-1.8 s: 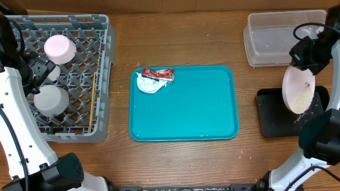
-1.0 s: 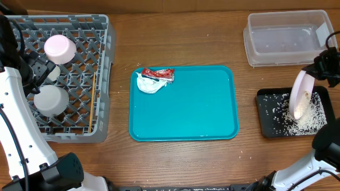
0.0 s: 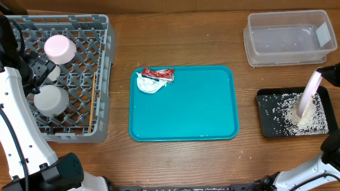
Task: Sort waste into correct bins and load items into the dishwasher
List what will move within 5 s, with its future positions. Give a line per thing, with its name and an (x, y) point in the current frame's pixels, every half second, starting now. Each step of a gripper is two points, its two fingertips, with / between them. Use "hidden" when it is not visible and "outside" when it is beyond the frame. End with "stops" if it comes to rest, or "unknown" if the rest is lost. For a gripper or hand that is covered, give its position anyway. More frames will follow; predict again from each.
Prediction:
pink plate: (309, 94) (310, 91) (311, 89) (311, 89) (313, 92) (317, 101) (307, 88) (302, 86) (296, 86) (242, 80) (191, 91)
robot's right gripper: (318, 71)/(318, 71) (318, 70)/(318, 70) (318, 70)/(318, 70) (318, 69)/(318, 69) (319, 71)/(319, 71) (321, 75)/(321, 75) (314, 65)/(314, 66) (314, 65)/(314, 65) (309, 64)/(309, 64) (236, 62)/(236, 62) (171, 85)/(171, 85)

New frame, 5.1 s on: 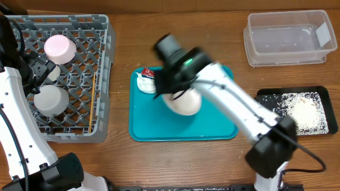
pink plate: (181, 94) (174, 102) (167, 109) (164, 111) (164, 111) (164, 111) (157, 97) (146, 73) (135, 49) (124, 42) (113, 39)
robot's left gripper: (24, 101)/(46, 74) (24, 102)/(46, 74) (24, 101)/(46, 74) (24, 102)/(46, 74) (46, 94)/(65, 67) (142, 89)/(161, 83) (183, 111)/(191, 111) (183, 116)/(183, 116) (168, 58)/(168, 58) (128, 32)/(128, 32) (110, 38)/(110, 38)
robot's right gripper: (159, 89)/(159, 89) (141, 111)/(155, 110) (188, 71)/(215, 81) (262, 58)/(286, 76) (271, 58)/(295, 78) stops

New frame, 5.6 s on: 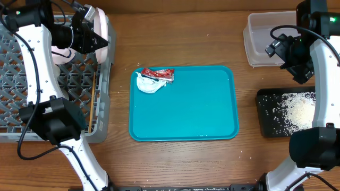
pink plate: (101, 36) (96, 37) (95, 39) (97, 43) (98, 47) stops
robot's left gripper: (107, 43)/(107, 43) (99, 44)/(99, 44) (102, 46)/(102, 46) (94, 48)/(106, 50) (40, 40)/(58, 34) (69, 25)/(87, 14) (162, 55)/(192, 62) (92, 38)/(126, 33) (26, 52)/(60, 35) stops
robot's right gripper: (271, 58)/(295, 78) (271, 58)/(295, 78) (271, 58)/(295, 78) (271, 58)/(295, 78) (271, 58)/(295, 78) (271, 58)/(295, 78) (271, 58)/(295, 78) (271, 58)/(295, 78) (271, 58)/(295, 78) (262, 44)/(282, 65) (177, 71)/(201, 79)

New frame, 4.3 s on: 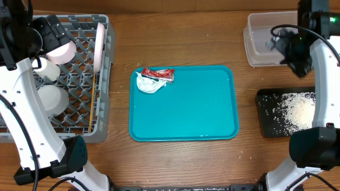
crumpled white napkin: (150, 83) (150, 83) (150, 83) (151, 83) (153, 82) (155, 81) (177, 63) (237, 29) (274, 30) (269, 50) (269, 50)
robot's right gripper: (272, 49)/(294, 69) (226, 48)/(246, 66) (146, 79)/(170, 82) (138, 79)/(157, 87) (145, 85)/(159, 93) (156, 92)/(156, 92) (167, 73)/(169, 74) (254, 40)/(254, 40) (274, 30)/(291, 45) (234, 35)/(248, 48) (164, 74)/(185, 65)

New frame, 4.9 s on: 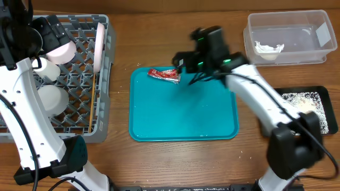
red foil wrapper: (165, 75) (164, 75) (164, 75) (162, 74) (177, 37) (236, 29) (269, 39) stops
robot's right gripper: (170, 65)/(193, 61) (169, 81)/(184, 65) (164, 86)/(176, 69) (166, 84)/(172, 75) (174, 63)/(174, 63) (264, 9)/(266, 10) (274, 18)/(293, 34) (299, 40)/(322, 63) (295, 114)/(319, 139) (293, 124)/(318, 149) (280, 115)/(304, 133)

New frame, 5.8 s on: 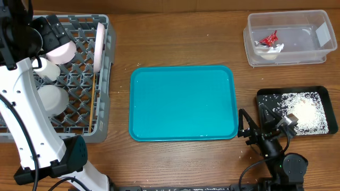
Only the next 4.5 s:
robot's left gripper: (26, 52)/(60, 35) (26, 52)/(60, 35) (26, 52)/(60, 35) (26, 52)/(60, 35) (26, 52)/(60, 35) (25, 52)/(59, 35) (35, 76)/(69, 58) (61, 96)/(93, 85) (102, 107)/(129, 108) (104, 110)/(131, 113)
robot's right gripper: (241, 109)/(261, 104) (251, 107)/(277, 107) (252, 107)/(281, 107) stops

